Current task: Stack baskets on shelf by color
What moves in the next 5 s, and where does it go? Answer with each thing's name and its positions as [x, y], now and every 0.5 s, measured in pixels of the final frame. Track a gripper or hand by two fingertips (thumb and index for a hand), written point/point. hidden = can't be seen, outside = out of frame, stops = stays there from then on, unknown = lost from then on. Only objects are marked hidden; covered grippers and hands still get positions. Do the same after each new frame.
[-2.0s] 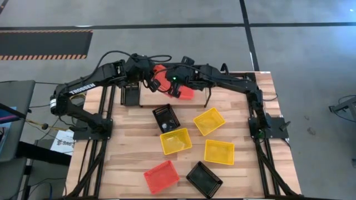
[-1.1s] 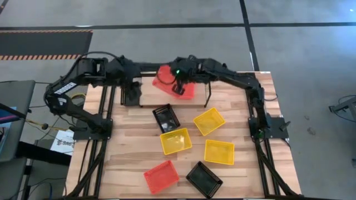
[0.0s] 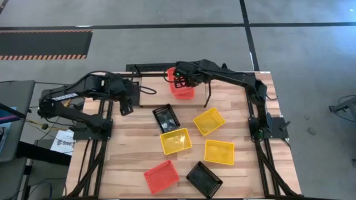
red plastic basket: [180, 82] [181, 83] [182, 84] [183, 87] stops
robot's left gripper: [130, 92]/[132, 99] [129, 89]/[131, 97] [129, 89]/[131, 96] [129, 89]/[131, 96] [129, 89]/[131, 96] [128, 89]/[131, 96] [131, 99]/[133, 107] [143, 120]/[147, 125] [152, 147]/[153, 154] [153, 161]/[154, 169] [151, 160]/[152, 167]
robot's right gripper: [189, 82]/[189, 82] [189, 85]/[189, 85] [191, 86]/[191, 86] [192, 89]/[192, 89] [189, 88]/[192, 88] [184, 76]/[188, 76] [182, 72]/[183, 71] [210, 77]/[212, 75] [222, 76]/[223, 74] [230, 74]/[231, 72] [239, 71]/[240, 69]

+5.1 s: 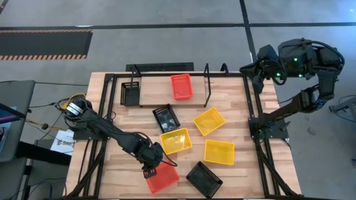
red plastic basket: [161, 177] [161, 177] [161, 177] [161, 177] [161, 176] [163, 165] [165, 122] [163, 80] [168, 76] [173, 71] [175, 72]
robot's left gripper: [151, 160]/[153, 167] [153, 158]/[155, 166] [152, 160]/[154, 167] [153, 159]/[155, 166] [151, 163]/[154, 170] [157, 160]/[157, 160] [155, 109]/[155, 109] [148, 66]/[148, 66] [158, 58]/[158, 58] [164, 61]/[164, 61] [164, 65]/[164, 65]
robot's right gripper: [239, 71]/[239, 70] [238, 72]/[239, 70] [237, 72]/[238, 70] [237, 72]/[238, 70] [237, 72]/[238, 70] [237, 72]/[238, 70] [229, 73]/[230, 72] [203, 69]/[204, 69] [203, 71]/[205, 70] [199, 68]/[201, 67] [182, 69]/[187, 65]

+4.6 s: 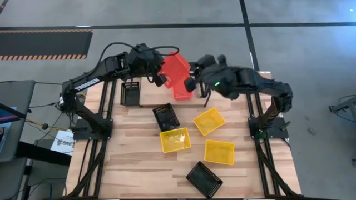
red plastic basket: [174, 70] [175, 73] [175, 76] [179, 78] [183, 79] [187, 81] [188, 80] [183, 84] [183, 85] [183, 86] [183, 89]
human hand: outside outside outside outside outside outside outside [205, 195]/[207, 187] [203, 192]/[205, 183] [201, 190]/[202, 180] [199, 191]/[200, 181]
robot's left gripper: [164, 62]/[164, 62] [164, 65]/[164, 65] [167, 68]/[167, 68] [169, 70]/[169, 70] [165, 55]/[168, 61] [137, 72]/[139, 78] [138, 72]/[141, 77] [142, 72]/[145, 77] stops
robot's right gripper: [191, 65]/[193, 63] [182, 70]/[188, 65] [184, 73]/[190, 67] [186, 72]/[187, 72] [188, 74]/[188, 74] [191, 75]/[191, 75] [188, 68]/[188, 68] [181, 77]/[181, 77] [183, 73]/[183, 73] [180, 77]/[180, 77] [181, 77]/[181, 77]

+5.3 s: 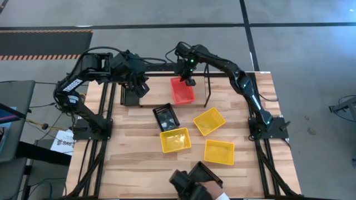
human hand: [198, 192]/[198, 183] [196, 190]/[195, 181] [194, 190]/[192, 180] [192, 192]/[191, 184] [189, 199]/[190, 194] [194, 198]/[196, 191] [201, 197]/[202, 188] [206, 196]/[207, 187] outside outside outside
robot's right gripper: [180, 82]/[180, 82] [179, 79]/[179, 77] [178, 77]/[177, 72] [178, 76]/[177, 72] [176, 82]/[175, 82] [182, 82]/[182, 82] [187, 80]/[187, 80] [190, 79]/[190, 79] [186, 91]/[186, 91] [192, 96]/[192, 96] [192, 94]/[192, 94]

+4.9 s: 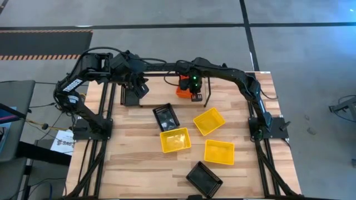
red plastic basket: [187, 86] [189, 88] [190, 89] [190, 89] [190, 89] [192, 87] [194, 84] [194, 86] [194, 89] stops
red plastic basket: [187, 86] [189, 89] [190, 90] [190, 90] [190, 90] [192, 88] [194, 85] [194, 87] [194, 90] stops
red plastic basket: [187, 85] [189, 87] [190, 89] [190, 89] [190, 89] [192, 87] [194, 84] [194, 85] [194, 89] stops
human hand: outside outside outside outside [209, 199]/[211, 195] [214, 198]/[216, 193] [217, 197]/[219, 188] outside outside outside outside
robot's right gripper: [194, 94]/[194, 94] [194, 96]/[194, 96] [198, 98]/[198, 98] [191, 87]/[191, 87] [191, 82]/[191, 82] [192, 84]/[192, 84] [198, 81]/[198, 81] [197, 97]/[197, 97] [198, 100]/[198, 100] [196, 93]/[196, 93] [206, 85]/[206, 85]

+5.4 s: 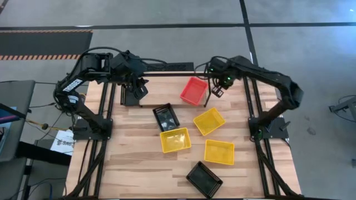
robot's right gripper: [222, 87]/[222, 87] [213, 92]/[213, 92] [208, 89]/[208, 89] [206, 70]/[206, 70] [184, 84]/[184, 84] [188, 85]/[188, 85] [189, 79]/[190, 78] [191, 79]/[193, 74] [192, 86]/[193, 82] [191, 82]/[191, 82] [188, 78]/[188, 78]

